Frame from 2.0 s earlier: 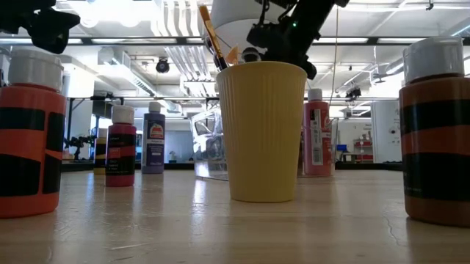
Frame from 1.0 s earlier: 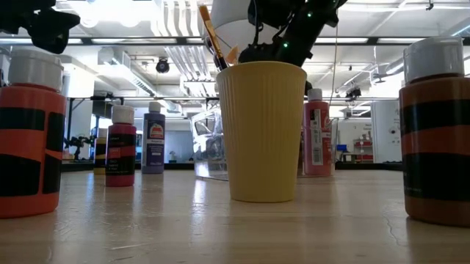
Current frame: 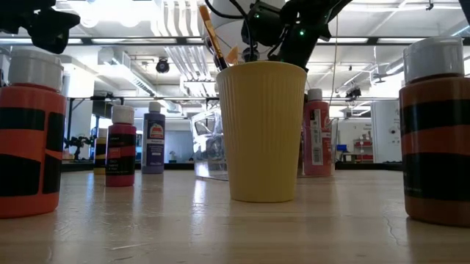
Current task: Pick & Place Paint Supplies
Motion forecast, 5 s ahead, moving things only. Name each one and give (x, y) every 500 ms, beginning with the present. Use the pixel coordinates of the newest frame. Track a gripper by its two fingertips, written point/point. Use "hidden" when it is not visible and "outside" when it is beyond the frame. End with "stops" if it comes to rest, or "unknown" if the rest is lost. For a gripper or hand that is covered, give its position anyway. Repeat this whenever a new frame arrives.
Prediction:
robot's right gripper: (255, 131)/(262, 132) (255, 131)/(264, 132) (254, 128)/(261, 128) (259, 126)/(262, 126) (259, 105)/(263, 105) (273, 42)/(277, 45) outside outside outside outside outside

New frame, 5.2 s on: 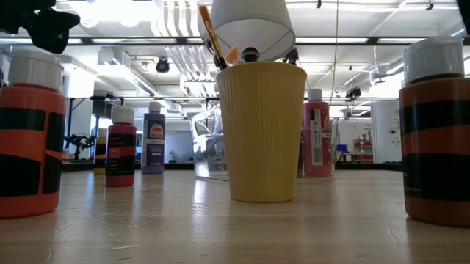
robot's right gripper: outside outside outside outside outside outside outside (354, 37)/(362, 43) (309, 69)/(317, 71) (293, 77)/(302, 78) (291, 90)/(300, 91)

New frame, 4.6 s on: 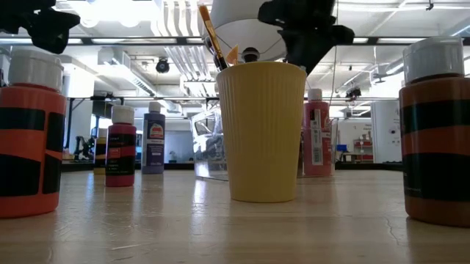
pink paint bottle with black tape: hidden hidden (296, 132) (308, 140) (306, 147) (304, 148) stops
robot's right gripper: (291, 78)/(300, 80) (291, 92)/(300, 93) (293, 110)/(302, 110) (302, 125)/(311, 124) (302, 132)/(311, 131) (298, 133)/(314, 131) (301, 116)/(316, 116) (313, 76)/(325, 80) (360, 70)/(370, 71) (398, 104)/(418, 101) (414, 139)/(443, 136)

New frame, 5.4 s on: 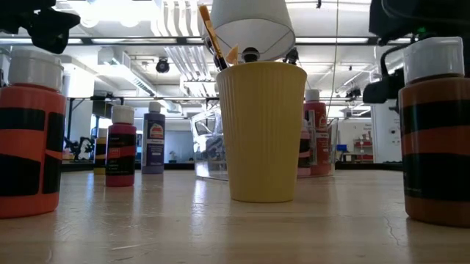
black paintbrush: hidden hidden hidden hidden hidden hidden hidden (407, 125) (366, 77) (310, 9) hidden
robot's right gripper: (424, 160)/(452, 160) (421, 185)/(445, 187) (423, 186)/(439, 187) (426, 186)/(435, 187) (433, 189)/(434, 189) (409, 176)/(409, 176) (395, 152)/(395, 152) (365, 113)/(365, 113) (333, 57)/(333, 57) outside outside

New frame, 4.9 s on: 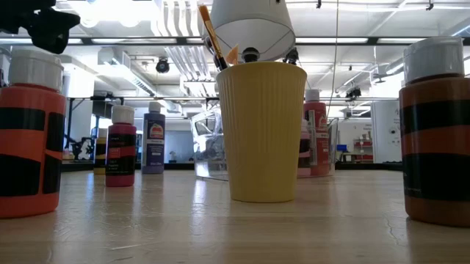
black paintbrush: hidden hidden (250, 22) (257, 50) (261, 78) (259, 92) (249, 107) stops
robot's right gripper: outside outside outside outside (245, 28)/(245, 29) (246, 33)/(246, 33) (244, 51)/(244, 51) (244, 54)/(245, 55) (242, 21)/(251, 40) outside outside

